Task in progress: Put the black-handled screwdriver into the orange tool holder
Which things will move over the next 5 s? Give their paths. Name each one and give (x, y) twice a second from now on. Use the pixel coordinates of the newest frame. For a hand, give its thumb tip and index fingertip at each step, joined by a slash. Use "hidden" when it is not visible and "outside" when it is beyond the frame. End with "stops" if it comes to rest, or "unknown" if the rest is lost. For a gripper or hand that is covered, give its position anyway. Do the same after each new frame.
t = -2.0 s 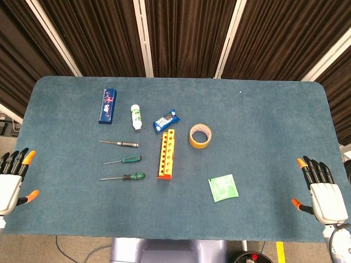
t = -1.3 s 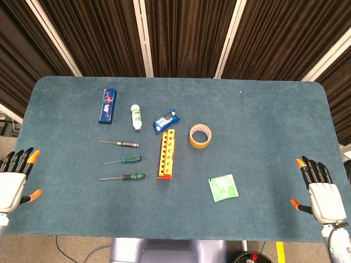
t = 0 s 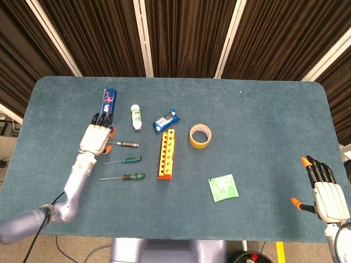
black-handled screwdriver: (120, 144) (120, 144) (120, 144) (121, 144) (132, 138) (148, 129) (167, 135) (173, 138) (173, 141) (172, 144) (172, 145)
left robot hand: (110, 146)/(114, 128) (120, 146)/(124, 130) (126, 147)/(130, 133) (131, 148)/(135, 136) (142, 142)/(143, 134) (157, 130)/(156, 121) (172, 136)/(169, 126) (178, 139)/(173, 129) (177, 142)/(173, 132) (176, 145)/(172, 135) (176, 146)/(172, 137)

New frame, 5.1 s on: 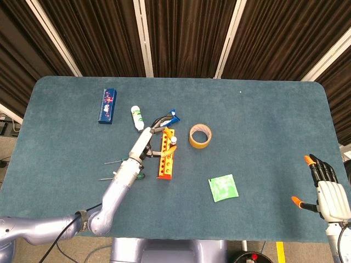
black-handled screwdriver: (172, 146) (171, 148) (169, 152) (168, 154) stops
left robot hand: (175, 147)/(172, 137) (174, 149)/(171, 140) (172, 154)/(169, 144) (171, 155)/(168, 146) (173, 156)/(169, 146) (173, 157)/(170, 147) (173, 157)/(171, 147) (174, 157)/(171, 147) (173, 156)/(171, 147) (172, 160)/(171, 142) (169, 162)/(169, 130)

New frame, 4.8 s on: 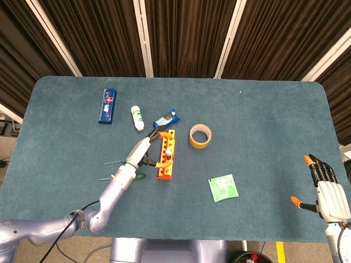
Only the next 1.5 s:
left robot hand: (170, 163)/(171, 136) (168, 160)/(167, 122) (119, 159)/(119, 123) (65, 181)/(66, 144)

